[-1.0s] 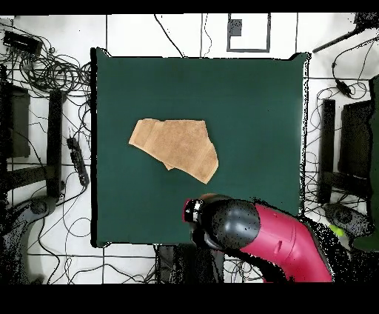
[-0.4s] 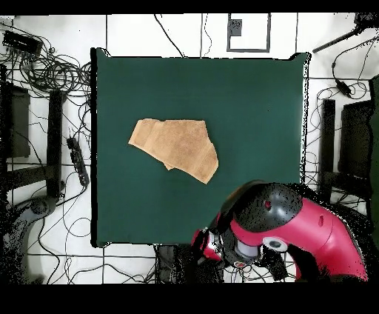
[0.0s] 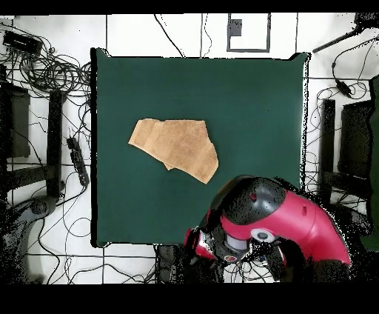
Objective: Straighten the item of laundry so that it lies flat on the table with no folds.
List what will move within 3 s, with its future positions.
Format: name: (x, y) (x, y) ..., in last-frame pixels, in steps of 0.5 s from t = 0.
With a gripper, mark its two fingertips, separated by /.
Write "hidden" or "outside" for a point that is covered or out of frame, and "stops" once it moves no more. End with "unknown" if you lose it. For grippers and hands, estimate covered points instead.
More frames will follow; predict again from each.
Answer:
gripper: (192, 260)/(207, 263) (176, 254)/(190, 256) (170, 249)/(183, 250) (163, 248)/(176, 249) (158, 262)/(170, 263) (156, 279)/(167, 279) (154, 292)/(165, 292)

